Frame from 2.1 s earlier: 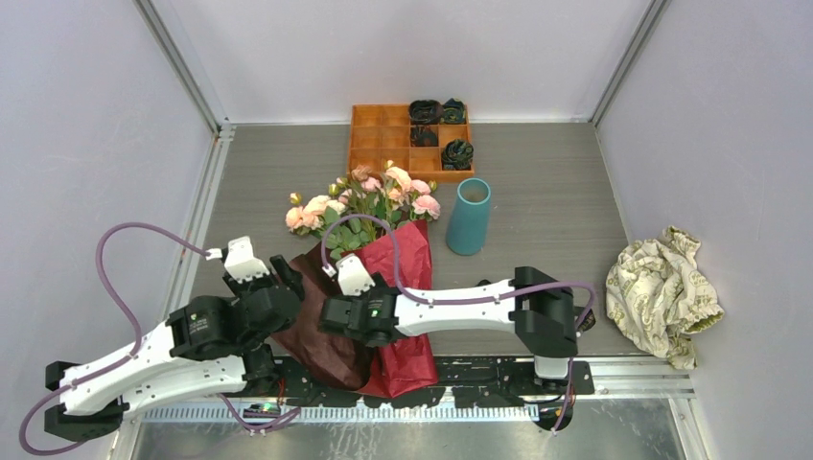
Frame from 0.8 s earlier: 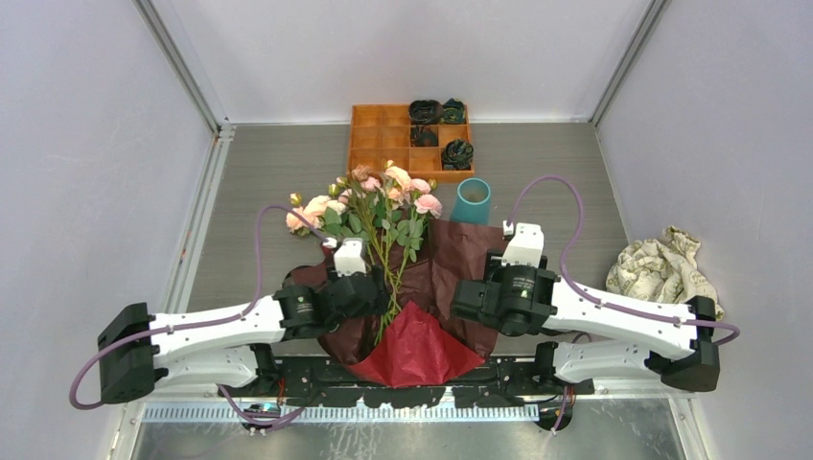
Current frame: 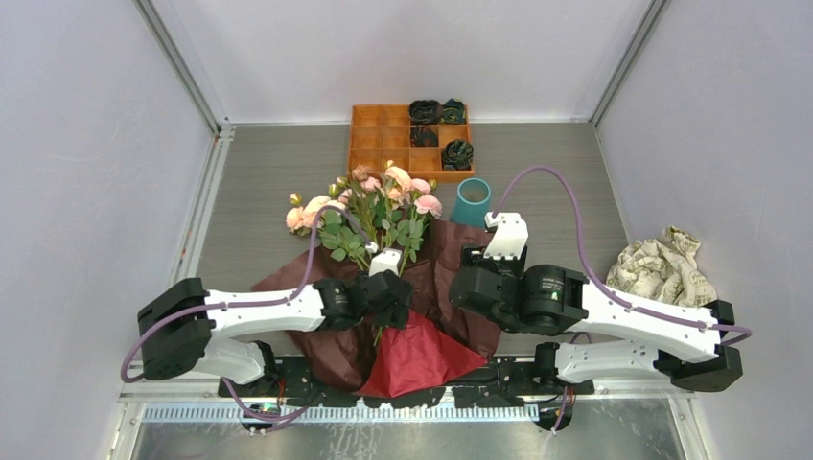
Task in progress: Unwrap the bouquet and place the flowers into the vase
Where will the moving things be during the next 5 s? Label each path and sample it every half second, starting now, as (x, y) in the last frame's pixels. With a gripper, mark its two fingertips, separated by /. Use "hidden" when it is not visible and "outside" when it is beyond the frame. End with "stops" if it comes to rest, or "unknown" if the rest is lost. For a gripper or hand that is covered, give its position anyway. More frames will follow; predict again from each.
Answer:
maroon and red wrapping paper: (394, 309) (399, 309) (401, 311) (404, 314) (407, 315) (409, 323) stops
robot's left gripper: (378, 307)/(407, 315) (407, 331)/(412, 333) (409, 342)/(410, 342) (412, 385)/(412, 386) (394, 392)/(396, 399) (365, 311)/(374, 318) (331, 277)/(346, 278) (332, 243)/(346, 242) (356, 213)/(363, 209) (328, 231)/(337, 227) (325, 241)/(333, 237)
robot's right gripper: (465, 270)/(495, 269) (467, 269)/(496, 270) (461, 272)/(490, 272) (440, 285)/(450, 283) (432, 338)/(432, 338) (434, 404)/(434, 404) (412, 311)/(421, 308) (411, 237)/(421, 235) (406, 230)/(415, 229) (389, 217)/(402, 214) (402, 216)/(402, 216)

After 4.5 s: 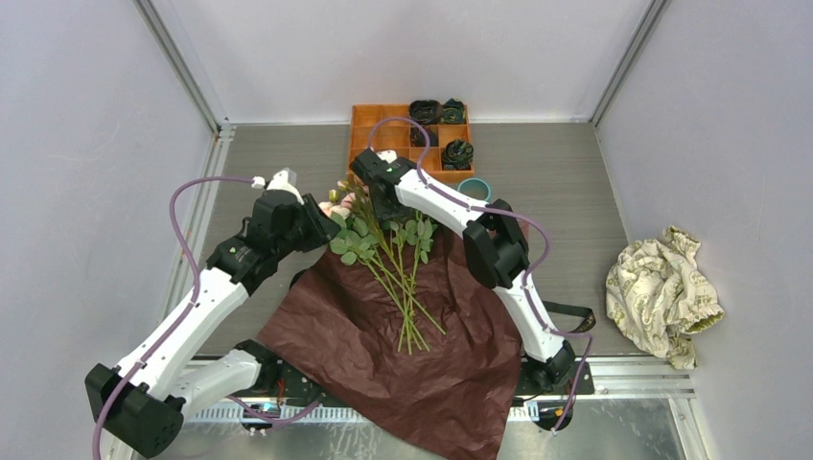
peach rose stem with yellow bud: (401, 245) (403, 234) (404, 224) (436, 133) (474, 77) (500, 80) (502, 98) (503, 121) (506, 117) stops
robot's left gripper: (328, 230)/(337, 226) (325, 241)/(334, 237) (321, 242)/(330, 238) (322, 245)/(330, 241) (324, 246)/(332, 242) (327, 247)/(335, 243) (329, 247)/(337, 244) (330, 249)/(338, 245) (339, 253)/(353, 246) (363, 216)/(379, 209) (364, 226)/(383, 220)
robot's right gripper: (389, 217)/(402, 214) (402, 216)/(402, 216) (396, 178)/(396, 178) (407, 141)/(407, 141) (467, 45)/(467, 45) (500, 25)/(500, 25) (506, 84)/(506, 84) (491, 105)/(523, 107) (528, 128)/(570, 137) (514, 157)/(549, 161) (520, 172)/(554, 176)

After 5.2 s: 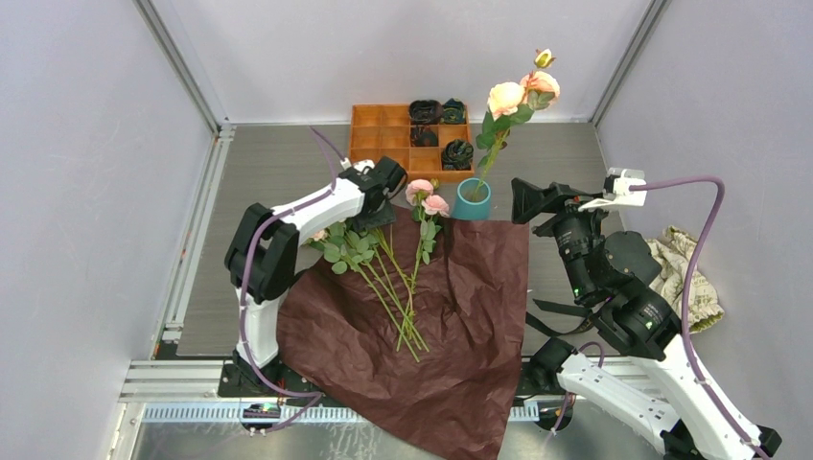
rust-orange rose stem: (384, 235) (384, 235) (382, 232) (378, 222) (386, 168) (423, 92) (447, 79) (462, 94) (459, 123) (480, 140) (480, 140)
robot's left gripper: (365, 229)/(382, 223) (377, 224)/(378, 224) (369, 220)/(373, 219) (369, 211)/(370, 210) (390, 144)/(391, 144) (434, 97)/(435, 97) (467, 59)/(468, 60) (474, 91)/(475, 91) (455, 126)/(476, 131) (443, 167)/(471, 173) (351, 180)/(381, 178)
robot's right gripper: (515, 178)/(549, 181) (518, 180)/(551, 184) (513, 181)/(546, 184) (513, 185)/(545, 189) (511, 190)/(544, 194) (529, 194)/(561, 199) (543, 198)/(576, 204) (543, 198)/(576, 204) (542, 199)/(576, 204) (536, 201)/(570, 206) (486, 192)/(519, 190)

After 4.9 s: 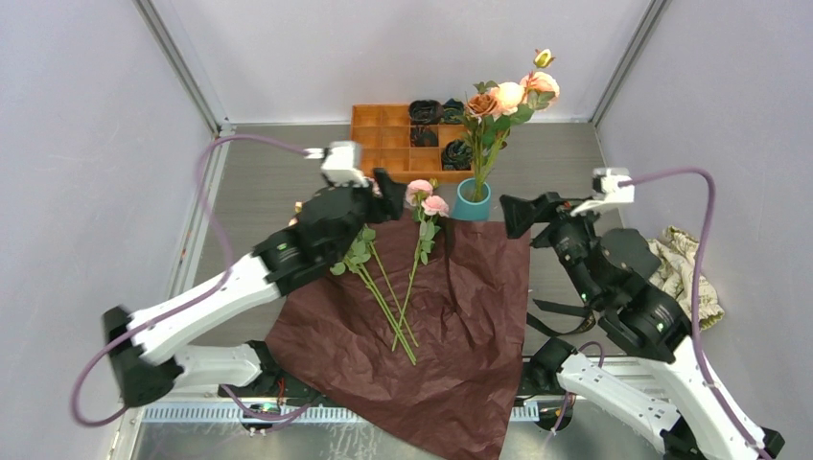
pink rose stem: (377, 253) (377, 253) (377, 253) (377, 253) (376, 249) (385, 173) (428, 99) (474, 84) (494, 85) (493, 106) (504, 126)
robot's left gripper: (375, 183)/(404, 183) (232, 200)/(263, 186) (232, 208)/(264, 195) (233, 211)/(266, 198) (234, 212)/(268, 199) (236, 212)/(270, 199) (250, 209)/(284, 198) (274, 207)/(308, 199) (279, 206)/(312, 198) (290, 206)/(323, 199) (314, 205)/(347, 200)
robot's right gripper: (501, 194)/(535, 194) (363, 232)/(391, 219) (373, 234)/(383, 231) (373, 253)/(383, 251) (378, 251)/(378, 251) (383, 184)/(383, 184) (444, 121)/(444, 121) (483, 89)/(483, 89) (486, 109)/(486, 109) (478, 154)/(478, 154) (478, 174)/(502, 176)

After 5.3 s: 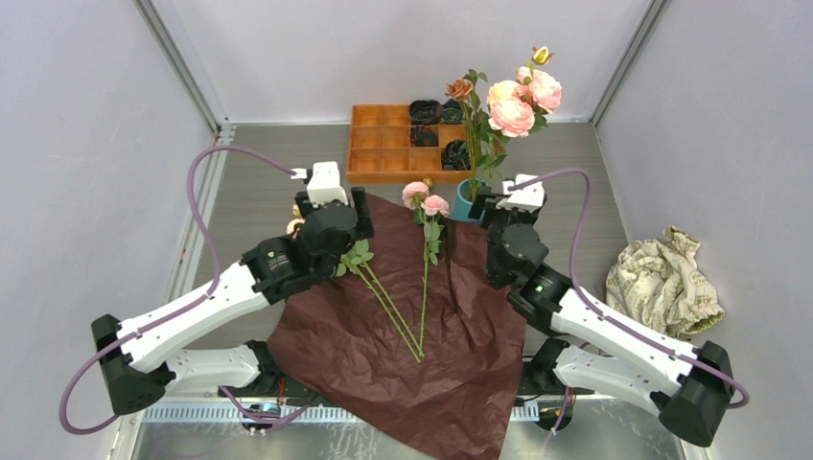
pink rose stem: (427, 254) (427, 254) (427, 254) (417, 250) (408, 246) (387, 206) (368, 133) (431, 97) (473, 80) (476, 95) (472, 112)
robot's left gripper: (334, 209)/(367, 206) (376, 220)/(407, 221) (416, 222)/(443, 224) (411, 234)/(435, 236) (416, 230)/(417, 230) (389, 194)/(391, 194) (372, 115)/(374, 116) (440, 47)/(442, 47) (477, 46)/(479, 46) (485, 78)/(486, 79) (475, 119)/(492, 127)
robot's right gripper: (487, 183)/(519, 187) (520, 196)/(552, 204) (568, 199)/(594, 209) (564, 204)/(590, 213) (560, 205)/(586, 213) (555, 205)/(580, 213) (553, 206)/(577, 213) (562, 206)/(588, 214) (560, 206)/(588, 213) (554, 205)/(582, 210) (542, 205)/(571, 208)

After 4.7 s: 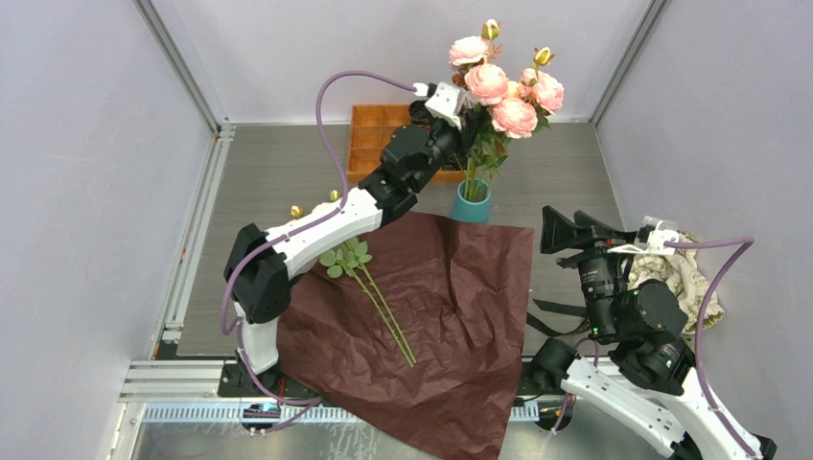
cream rose stem: (362, 266) (362, 266) (362, 266) (362, 266) (362, 266) (362, 266) (364, 263) (368, 258) (391, 176) (462, 102) (481, 83)
robot's left gripper: (483, 111)/(485, 112) (461, 118)/(489, 131) (403, 153)/(434, 162) (258, 188)/(289, 179) (230, 207)/(261, 195) (219, 211)/(248, 199) (214, 215)/(244, 203) (211, 217)/(240, 204) (221, 214)/(252, 202) (253, 208)/(285, 200) (278, 207)/(310, 201)
robot's right gripper: (545, 205)/(574, 208) (540, 206)/(570, 208) (534, 196)/(565, 197) (401, 180)/(436, 173) (348, 245)/(367, 236) (350, 240)/(362, 235) (348, 244)/(353, 242) (356, 236)/(357, 236) (381, 158)/(381, 158) (470, 85)/(471, 85) (456, 65)/(456, 64)

